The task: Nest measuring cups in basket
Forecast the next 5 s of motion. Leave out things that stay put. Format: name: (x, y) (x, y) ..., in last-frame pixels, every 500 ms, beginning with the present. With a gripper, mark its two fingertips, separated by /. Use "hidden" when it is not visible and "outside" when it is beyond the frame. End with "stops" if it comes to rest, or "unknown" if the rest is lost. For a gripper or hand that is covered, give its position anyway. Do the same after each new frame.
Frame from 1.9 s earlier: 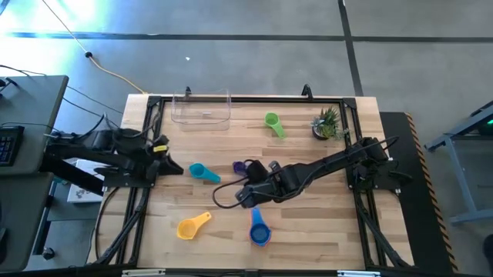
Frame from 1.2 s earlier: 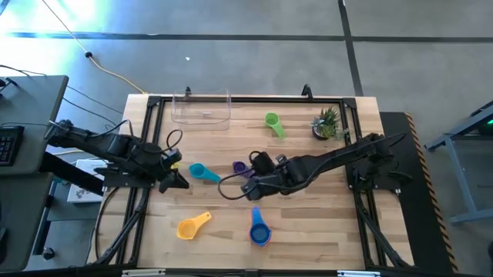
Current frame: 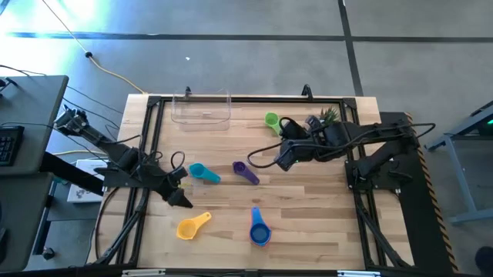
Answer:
robot's left gripper: (191, 206)/(192, 207) (178, 198)/(179, 200) (172, 186)/(173, 188) (174, 180)/(175, 182) (175, 174)/(176, 177) (176, 178)/(180, 182) (181, 195)/(184, 199) (179, 210)/(182, 214) (181, 220)/(185, 224) (184, 220)/(189, 224) (189, 221)/(189, 221)
robot's right gripper: (282, 139)/(286, 135) (282, 112)/(287, 109) (287, 101)/(292, 99) (289, 99)/(294, 96) (289, 99)/(294, 96) (287, 101)/(293, 98) (284, 108)/(289, 105) (285, 108)/(289, 105) (284, 111)/(288, 107) stops

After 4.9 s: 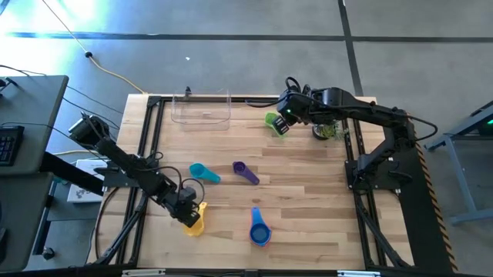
yellow measuring cup: (195, 221) (199, 218) (204, 215) (208, 213) (211, 212) (211, 213) (211, 213) (211, 213) (212, 212) (213, 209) (214, 205)
blue measuring cup: (260, 228) (260, 228) (260, 228) (260, 228) (260, 228) (260, 228) (257, 226) (249, 221) (241, 215) (230, 207) (230, 207)
red measuring cup: (260, 229) (260, 229) (260, 229) (260, 229) (260, 229) (260, 229) (257, 227) (249, 223) (241, 217) (230, 209) (230, 209)
robot's left gripper: (188, 221)/(189, 221) (191, 219)/(191, 219) (199, 216)/(199, 216) (201, 211)/(201, 211) (206, 207)/(206, 208) (205, 209)/(205, 209) (205, 209)/(205, 209) (205, 209)/(205, 209) (204, 209)/(204, 209) (206, 205)/(206, 205) (207, 204)/(207, 204)
robot's right gripper: (284, 112)/(289, 108) (283, 128)/(286, 125) (289, 153)/(292, 149) (288, 180)/(293, 177) (279, 210)/(285, 208) (276, 232)/(281, 230) (276, 238)/(281, 237) (267, 237)/(272, 237) (249, 226)/(254, 225) (241, 220)/(246, 218) (251, 210)/(256, 209)

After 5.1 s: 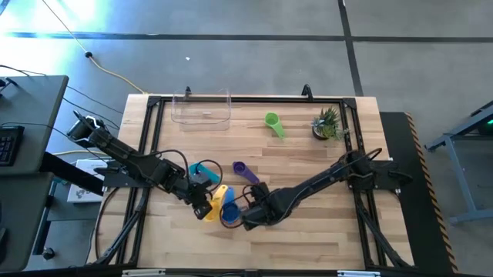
yellow measuring cup: (214, 204) (222, 198) (227, 201) (229, 203) (228, 204) stops
robot's left gripper: (207, 204)/(208, 204) (214, 199)/(214, 199) (217, 201)/(217, 202) (223, 209)/(224, 209) (220, 208)/(220, 208) (220, 208)/(220, 208) (219, 208)/(220, 208) (219, 207)/(221, 208) (219, 201)/(220, 202) (209, 178)/(210, 179) (205, 158)/(206, 159)
robot's right gripper: (254, 206)/(259, 205) (257, 181)/(261, 177) (257, 170)/(260, 165) (257, 168)/(259, 163) (256, 167)/(259, 162) (254, 167)/(257, 163) (253, 167)/(256, 163) (254, 168)/(256, 163) (253, 167)/(256, 163) (252, 159)/(256, 156) (253, 143)/(257, 140)

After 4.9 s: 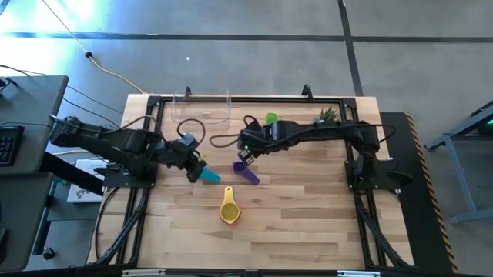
green measuring cup: (274, 125) (274, 125) (274, 125) (274, 125) (274, 125) (274, 125) (277, 128) (271, 130) (267, 134) (268, 142) (270, 145)
robot's left gripper: (205, 162)/(206, 163) (203, 148)/(204, 149) (201, 133)/(202, 134) (197, 122)/(198, 123) (196, 121)/(197, 122) (196, 121)/(197, 122) (198, 126)/(199, 127) (201, 137)/(202, 138) (202, 153)/(203, 154) (206, 170)/(207, 171) (213, 182)/(214, 184)
robot's right gripper: (253, 146)/(257, 143) (256, 131)/(260, 128) (260, 119)/(266, 115) (261, 121)/(266, 116) (263, 128)/(268, 122) (266, 127)/(268, 125) (271, 130)/(271, 130) (261, 131)/(261, 131) (257, 128)/(257, 128) (257, 136)/(257, 136) (260, 137)/(260, 137)

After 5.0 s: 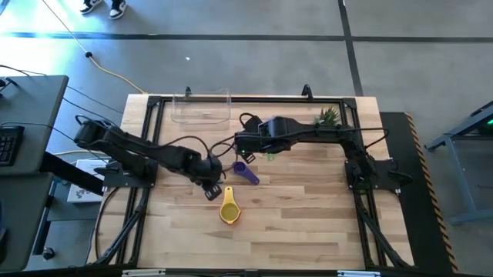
green measuring cup: (270, 145) (270, 145) (270, 145) (270, 145) (270, 145) (270, 145) hidden (237, 167) (234, 183) (230, 198) hidden
robot's left gripper: (213, 182)/(214, 184) (217, 191)/(218, 192) (221, 194)/(222, 195) (229, 195)/(229, 196) (238, 200)/(238, 201) (236, 200)/(237, 201) (222, 186)/(222, 187) (198, 177)/(199, 178) (194, 178)/(195, 179) stops
robot's right gripper: (260, 137)/(260, 137) (260, 137)/(260, 137) (260, 137)/(260, 137) (260, 137)/(260, 137) (260, 137)/(260, 137) (260, 137)/(260, 137) (256, 143)/(256, 143) (239, 164)/(239, 164) (233, 196)/(233, 196) (231, 211)/(231, 211) (236, 218)/(236, 218)

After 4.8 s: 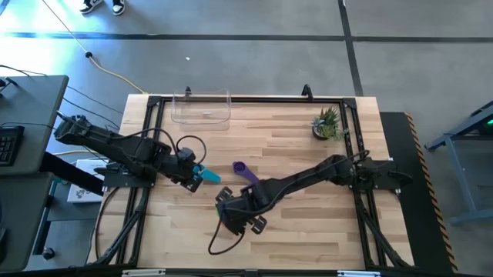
robot's left gripper: (193, 181)/(194, 182) (192, 183)/(193, 183) (192, 183)/(193, 184) (192, 183)/(193, 184) (193, 179)/(195, 180) (183, 164)/(184, 165) (182, 156)/(183, 157) (180, 161)/(181, 162) (192, 157)/(193, 160) (194, 158)/(195, 162) (194, 161)/(195, 165)
robot's right gripper: (233, 216)/(233, 216) (238, 220)/(238, 220) (239, 221)/(237, 219) (240, 218)/(237, 215) (241, 196)/(239, 192) (240, 181)/(239, 177) (230, 173)/(231, 169) (226, 169)/(228, 166) (230, 166)/(232, 163) (238, 155)/(239, 152) (239, 148)/(241, 145)

